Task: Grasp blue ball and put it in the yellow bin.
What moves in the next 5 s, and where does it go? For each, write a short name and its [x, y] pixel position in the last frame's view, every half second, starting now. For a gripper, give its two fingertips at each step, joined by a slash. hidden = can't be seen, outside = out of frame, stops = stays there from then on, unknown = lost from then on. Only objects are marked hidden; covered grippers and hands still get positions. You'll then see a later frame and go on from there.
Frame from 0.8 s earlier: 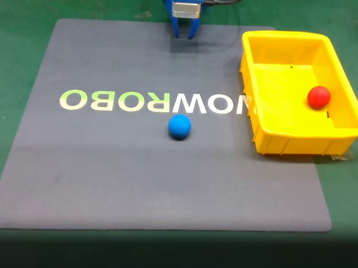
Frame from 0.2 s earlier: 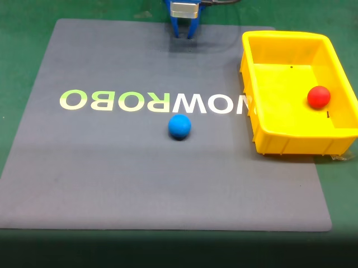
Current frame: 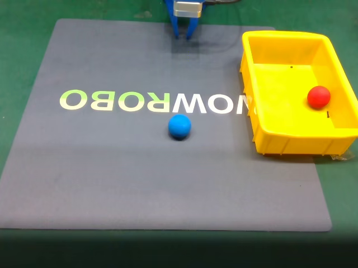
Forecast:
blue ball: [180, 126] [180, 126] [180, 126] [180, 126] [180, 126] [174, 125] [177, 119] [276, 37] [287, 71] [304, 100] [325, 114]
blue gripper: [177, 37]/[188, 38] [166, 37]/[209, 35] [145, 77]/[193, 78] [156, 108]/[204, 107] [158, 127]/[206, 126] [163, 133]/[184, 133] [167, 126]/[188, 127] [265, 47]/[290, 42] [290, 42]/[324, 31] [289, 34]/[329, 21] [244, 24]/[276, 15]

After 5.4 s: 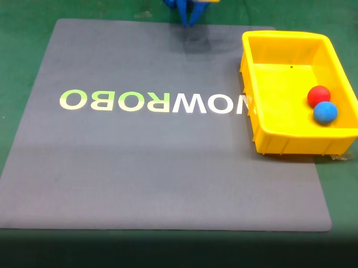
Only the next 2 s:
blue gripper: [185, 26]/[191, 25] [181, 36]/[187, 36] stops

